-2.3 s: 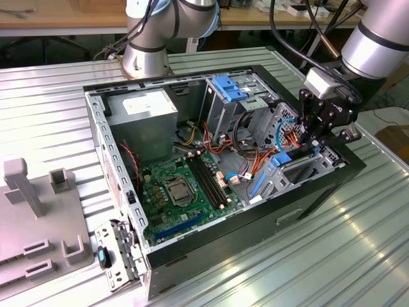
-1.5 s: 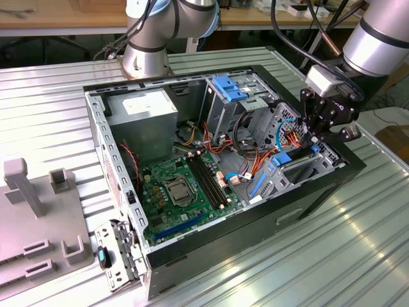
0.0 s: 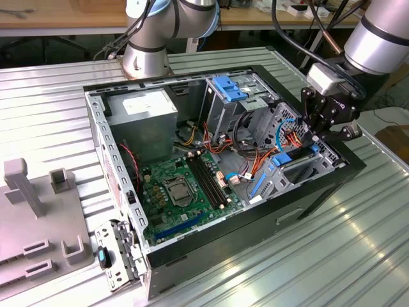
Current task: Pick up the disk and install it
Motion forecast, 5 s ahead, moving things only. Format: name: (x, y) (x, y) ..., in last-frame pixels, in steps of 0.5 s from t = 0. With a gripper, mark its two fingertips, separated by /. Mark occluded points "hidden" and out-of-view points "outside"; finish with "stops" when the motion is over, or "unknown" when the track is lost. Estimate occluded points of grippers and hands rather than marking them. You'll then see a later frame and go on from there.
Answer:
gripper: (308, 141)/(308, 142) (310, 139)/(310, 139) (312, 136)/(312, 136) (315, 131)/(315, 131) (312, 130)/(313, 130) (311, 122)/(312, 122) (311, 117)/(311, 117) (307, 113)/(307, 113) (304, 111)/(304, 111) (299, 107)/(305, 112) (296, 107)/(305, 114)

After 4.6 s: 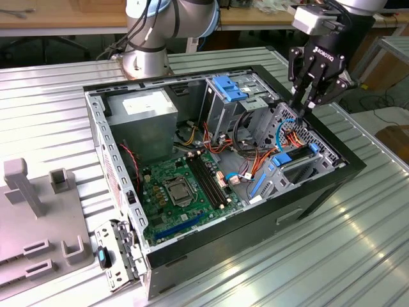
gripper: (298, 107)/(305, 113) (296, 107)/(306, 115) (298, 110)/(308, 117) (299, 110)/(310, 116) (302, 113)/(313, 118) (301, 112)/(312, 117) (299, 112)/(310, 117) (297, 113)/(307, 118) (296, 115)/(307, 120) (298, 118)/(307, 122) (302, 120)/(304, 121)

